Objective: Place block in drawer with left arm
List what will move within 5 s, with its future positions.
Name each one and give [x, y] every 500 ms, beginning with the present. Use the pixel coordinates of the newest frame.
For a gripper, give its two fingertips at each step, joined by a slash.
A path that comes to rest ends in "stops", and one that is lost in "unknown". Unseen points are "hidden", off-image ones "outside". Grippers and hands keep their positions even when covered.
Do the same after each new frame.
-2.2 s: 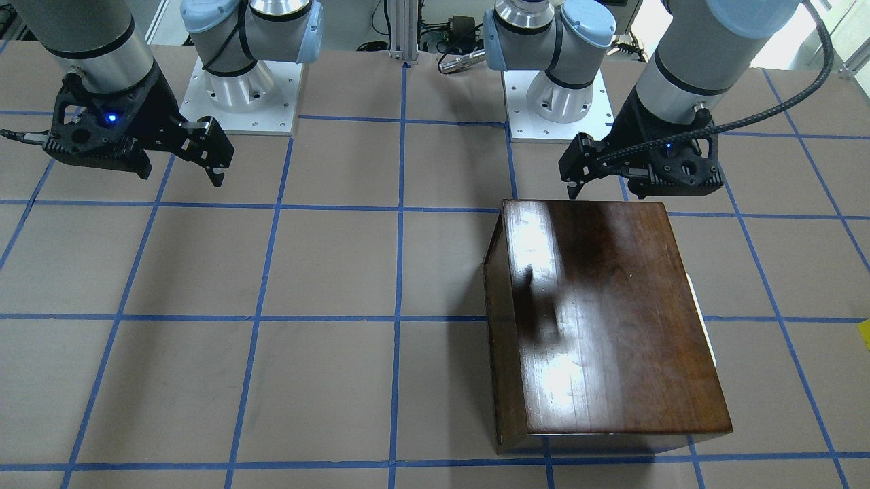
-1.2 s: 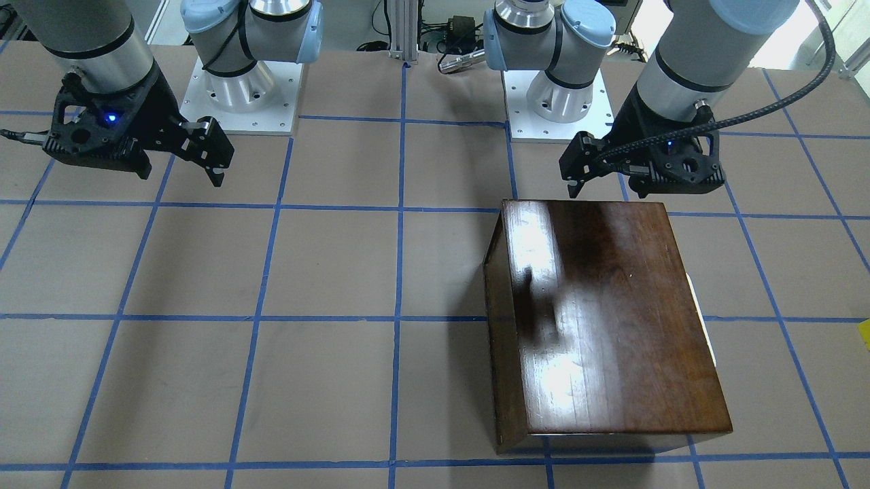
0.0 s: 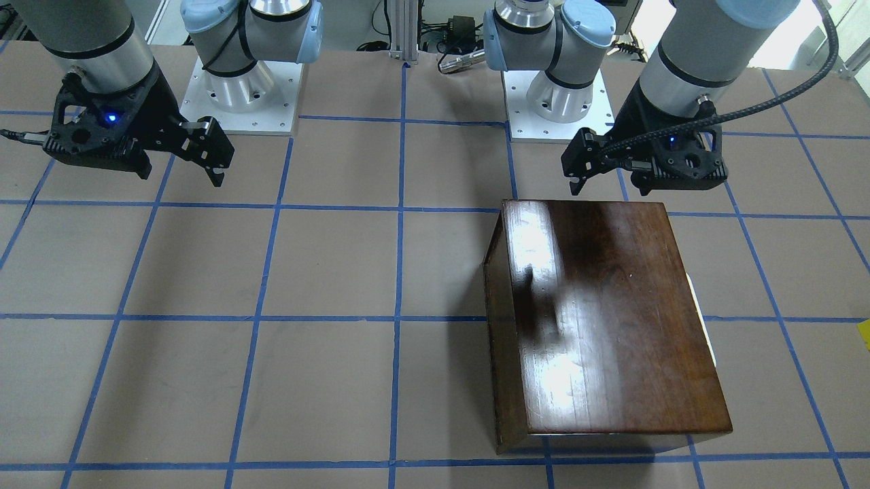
robot's left gripper: [637, 191]/[575, 191] [637, 191]/[575, 191] [644, 193]/[581, 193] [692, 200]/[630, 200] [747, 214]/[691, 211] [795, 239]/[743, 233] [801, 279]/[752, 270] [773, 302]/[731, 292] [751, 316]/[714, 307] [737, 325]/[703, 316] [732, 326]/[699, 319]

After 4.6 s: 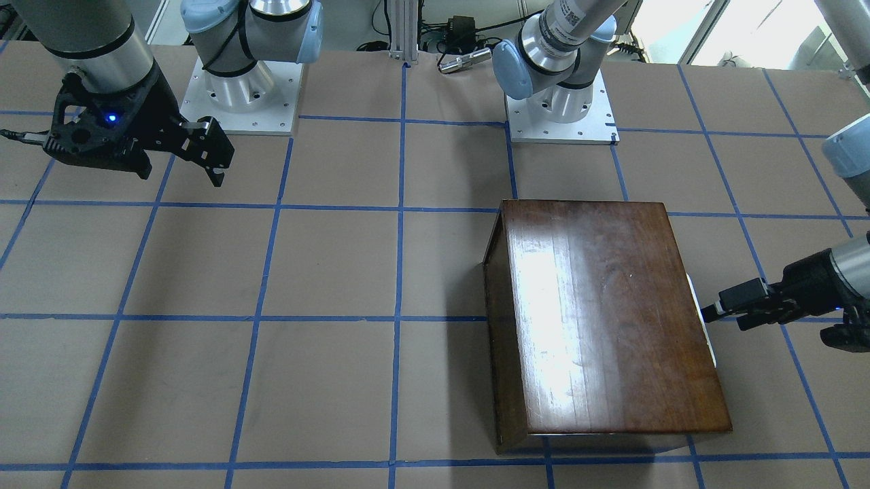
robot's left gripper: [736, 325]/[703, 317] [731, 326]/[698, 319] [723, 327]/[690, 321] [720, 330]/[687, 324] [718, 331]/[686, 325] [725, 333]/[690, 328] [731, 335]/[695, 330] [733, 336]/[697, 330] stops

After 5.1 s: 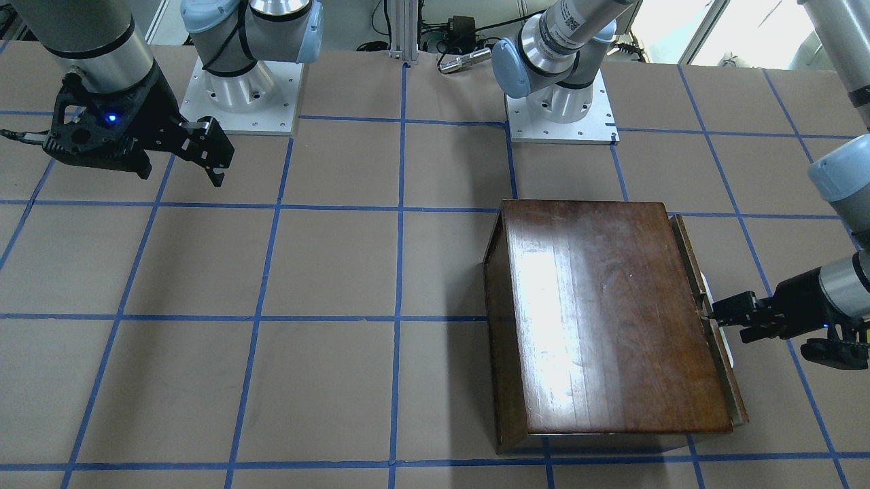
wooden drawer with metal handle: [643, 323] [647, 323] [651, 323] [655, 323] [661, 323] [667, 323] [673, 324] [678, 324] [682, 325] stops
robot's left gripper: [739, 337]/[701, 327] [744, 339]/[705, 327] [753, 341]/[712, 328] [757, 342]/[716, 329] [764, 345]/[722, 331] [769, 344]/[727, 330] [778, 348]/[735, 332] [785, 352]/[742, 336] [789, 353]/[746, 336] [793, 350]/[748, 334] [802, 353]/[756, 337]

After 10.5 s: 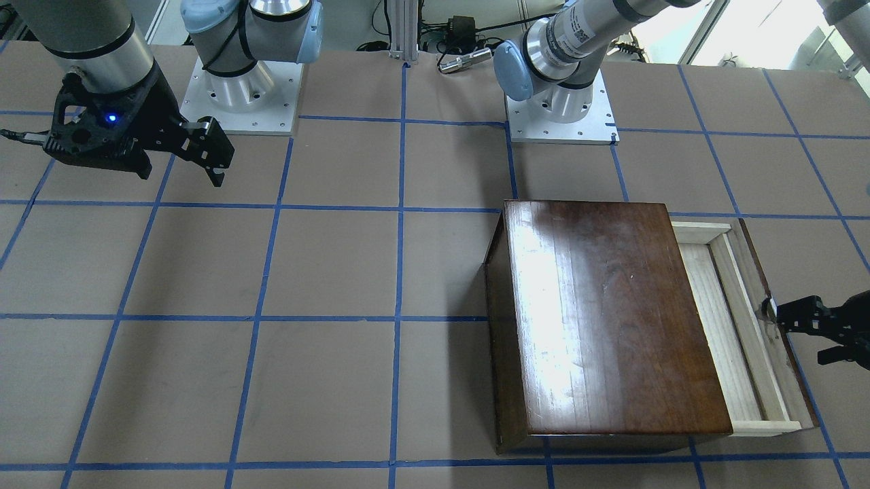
robot's left gripper: [817, 358]/[768, 334] [822, 361]/[774, 336] [823, 360]/[774, 335] [826, 356]/[776, 333] [828, 345]/[779, 322] outside/[830, 302] outside outside outside outside outside/[869, 334]

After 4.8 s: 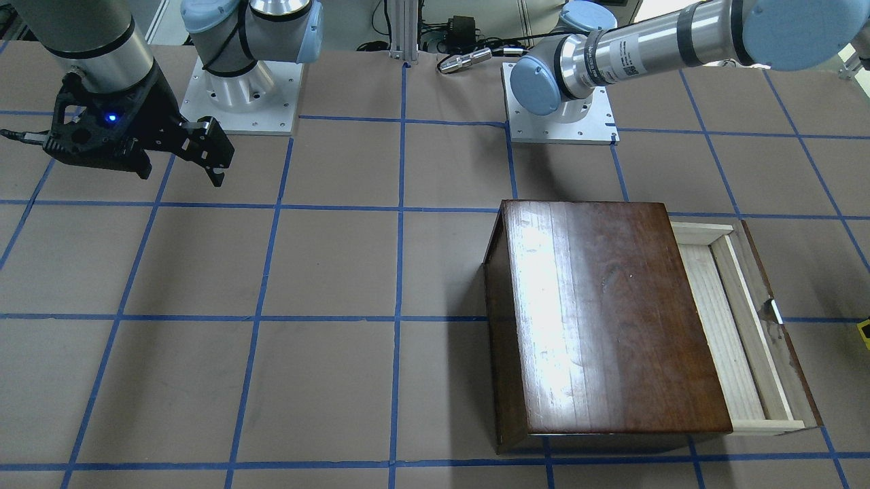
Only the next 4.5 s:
yellow block: [869, 333] hidden hidden hidden [865, 285] [810, 291] [755, 298] [742, 305] [728, 313] [723, 318]
robot's left gripper: outside/[867, 333] outside outside outside outside/[865, 288] [825, 297]/[790, 295] [769, 301]/[737, 296] [754, 315]/[723, 309] [739, 318]/[710, 313] [734, 319]/[704, 314]

